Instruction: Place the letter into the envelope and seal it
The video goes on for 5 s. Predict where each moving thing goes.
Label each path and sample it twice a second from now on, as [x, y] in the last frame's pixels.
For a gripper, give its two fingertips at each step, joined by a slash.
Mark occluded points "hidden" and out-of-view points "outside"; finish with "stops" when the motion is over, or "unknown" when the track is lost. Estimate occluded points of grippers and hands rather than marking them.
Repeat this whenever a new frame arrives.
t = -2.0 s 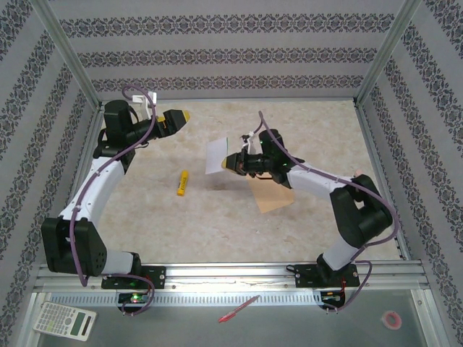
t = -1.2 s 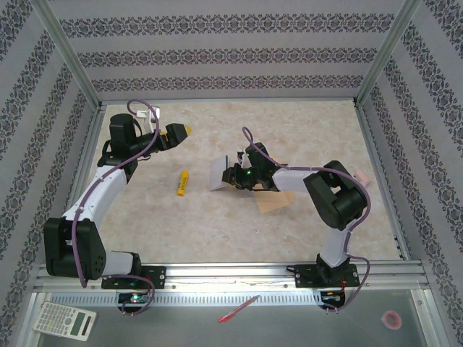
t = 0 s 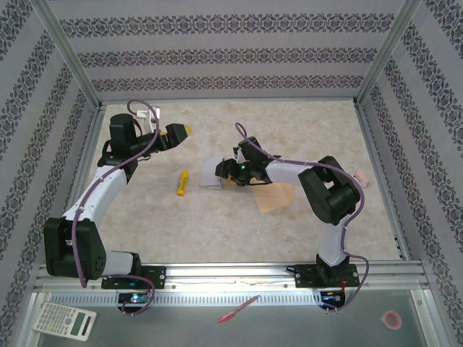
tan paper envelope: [268, 183] [268, 183] [268, 183] [268, 183] [268, 183] [266, 183] [261, 182] [261, 182] [257, 182] stops
robot's left gripper: [177, 135]/[189, 130] [176, 134]/[189, 130] [186, 131]/[205, 133] [199, 141]/[217, 143] stops
robot's right gripper: [216, 174]/[226, 179] [243, 152]/[256, 157] [283, 160]/[297, 166] [286, 175]/[299, 181] [285, 178]/[293, 181] [285, 180]/[286, 181] [280, 181]/[280, 181] [280, 183]/[280, 183] [274, 184]/[274, 184] [273, 183]/[275, 184] [272, 173]/[284, 180]

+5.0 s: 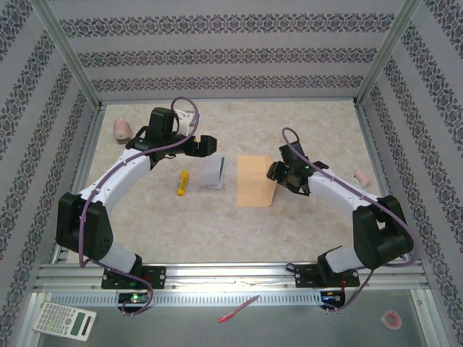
white folded letter: [213, 173] [213, 173] [213, 173] [213, 173] [212, 173] [211, 172] [210, 153] [203, 141] [197, 141] [193, 140] [194, 138]
robot's left gripper: [196, 141]/[216, 145] [165, 144]/[186, 138] [158, 145]/[178, 137] [159, 147]/[178, 138] [160, 147]/[179, 138] [160, 147]/[179, 138] [168, 145]/[185, 138] [176, 142]/[190, 136] [181, 143]/[193, 138] [185, 140]/[192, 137] [189, 137]/[190, 137]
robot's right gripper: [272, 174]/[284, 180] [232, 153]/[245, 159] [214, 166]/[225, 173] [212, 167]/[223, 173] [208, 168]/[217, 173] [212, 170]/[213, 171] [213, 157]/[213, 157] [211, 140]/[211, 140] [201, 143]/[201, 143] stops

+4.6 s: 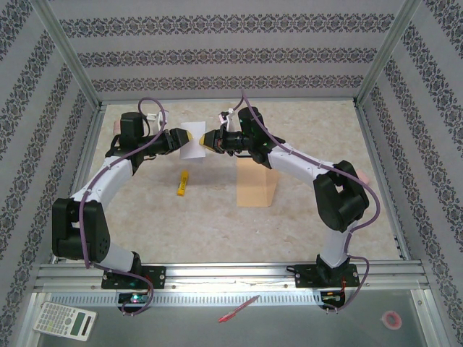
white folded letter: [192, 140] [194, 137] [195, 133] [198, 130] [200, 130] [203, 131] [208, 130] [232, 137] [259, 157] [270, 171] [274, 177]
robot's left gripper: [186, 140]/[191, 137] [189, 137]/[189, 137] [191, 132]/[191, 132] [196, 127]/[196, 127] [198, 128]/[198, 128] [199, 128]/[199, 128] [199, 129]/[200, 127] [186, 132]/[200, 127] [209, 153]/[219, 152] [230, 159]/[230, 159] [236, 168]/[236, 168]
robot's right gripper: [200, 142]/[200, 142] [200, 143]/[200, 143] [211, 135]/[219, 143] [215, 128]/[218, 134] [209, 133]/[212, 139] [209, 135]/[209, 137] [212, 136]/[212, 136] [236, 138]/[236, 138] [266, 165]/[266, 165] [273, 176]/[273, 176] [278, 179]/[278, 179]

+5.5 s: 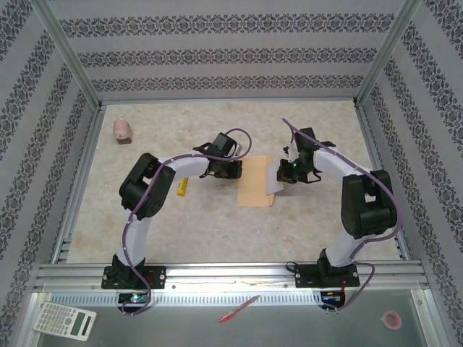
white folded letter: [275, 178] [272, 180] [272, 179] [268, 179] [266, 180] [267, 180] [266, 179] [266, 179] [265, 179] [263, 179] [260, 179]
robot's right gripper: [279, 180]/[279, 180] [277, 183]/[277, 183] [275, 182]/[275, 182] [269, 184]/[269, 184] [268, 185]/[268, 185] [269, 181]/[273, 183] [270, 180]/[272, 181] [271, 181]/[271, 181] [270, 181]/[270, 181] [267, 180]/[267, 180] [268, 178]/[272, 180]

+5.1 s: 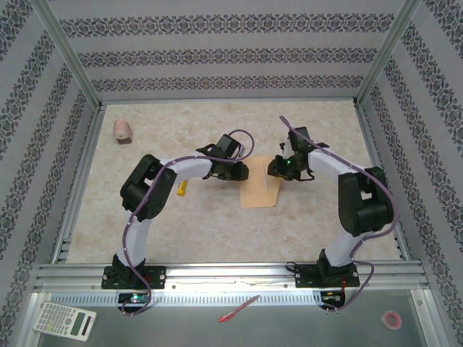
robot's left gripper: [240, 176]/[245, 176] [233, 157]/[249, 159] [192, 148]/[216, 149] [164, 170]/[189, 172] [166, 183]/[188, 185] [175, 184]/[188, 186] [177, 184]/[187, 185] stops
robot's right gripper: [269, 174]/[275, 176] [271, 164]/[279, 166] [266, 162]/[277, 166] [238, 155]/[259, 158] [231, 155]/[251, 159] [233, 153]/[252, 158] stops

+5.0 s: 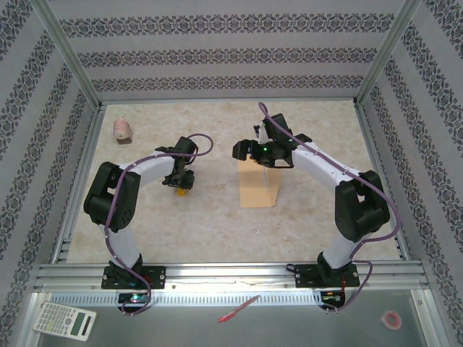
yellow glue stick: [182, 183] [182, 183] [183, 183] [187, 181] [205, 169] [218, 162] [223, 162] stops
robot's left gripper: [179, 184]/[186, 185] [180, 184]/[185, 185] [180, 184]/[185, 185] [182, 183]/[187, 184] [204, 168]/[208, 169] [220, 162]/[222, 164] stops
robot's right gripper: [235, 155]/[254, 160] [236, 154]/[254, 160] [236, 154]/[255, 160] [237, 154]/[256, 160] [244, 145]/[260, 152] [233, 150]/[245, 154] [230, 150]/[239, 152] [228, 151]/[235, 153] [227, 151]/[232, 153] stops

